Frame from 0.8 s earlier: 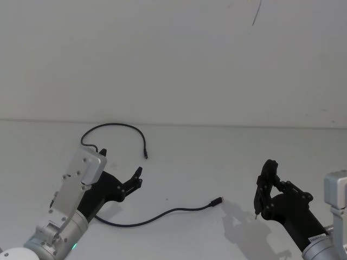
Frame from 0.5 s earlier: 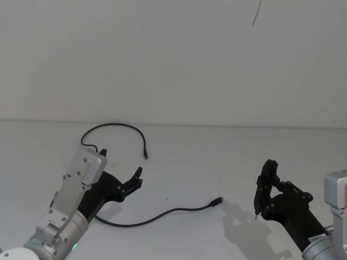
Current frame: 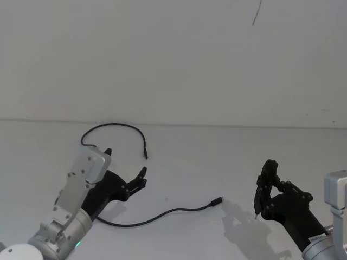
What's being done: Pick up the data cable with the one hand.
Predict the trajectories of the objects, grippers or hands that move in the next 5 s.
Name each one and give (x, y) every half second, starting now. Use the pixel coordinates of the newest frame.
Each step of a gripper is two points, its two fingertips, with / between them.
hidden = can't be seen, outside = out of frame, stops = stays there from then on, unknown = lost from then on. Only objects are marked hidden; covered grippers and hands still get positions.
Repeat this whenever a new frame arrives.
black data cable: (131, 179) (131, 179) (131, 179) (131, 179) (131, 179) (131, 179) (131, 179) (131, 178) (131, 178) (129, 175) (128, 172)
robot's left gripper: (112, 149)/(145, 169) (142, 152)/(170, 176) (170, 166)/(191, 194) (176, 176)/(193, 205) (173, 180)/(189, 209) (175, 181)/(190, 209) (175, 185)/(190, 213) (173, 190)/(186, 216) (174, 198)/(181, 211) (175, 203)/(176, 206) (178, 191)/(179, 193)

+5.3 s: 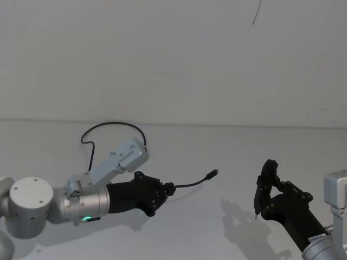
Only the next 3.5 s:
black data cable: (128, 168) (126, 172) (126, 176) stops
black voltage tester pen: (264, 187) (264, 187) (263, 185) (256, 175) (246, 164) (240, 161) (235, 161) (230, 161)
robot's left gripper: (174, 187)/(176, 189) (163, 194)/(164, 196) (163, 201)/(165, 203) (164, 204)/(165, 206) stops
robot's right gripper: (261, 180)/(271, 177) (261, 180)/(271, 177) (261, 179)/(271, 177) (254, 167)/(265, 165) (245, 156)/(255, 153) (238, 152)/(248, 150) (232, 152)/(242, 150) (229, 154)/(238, 152)

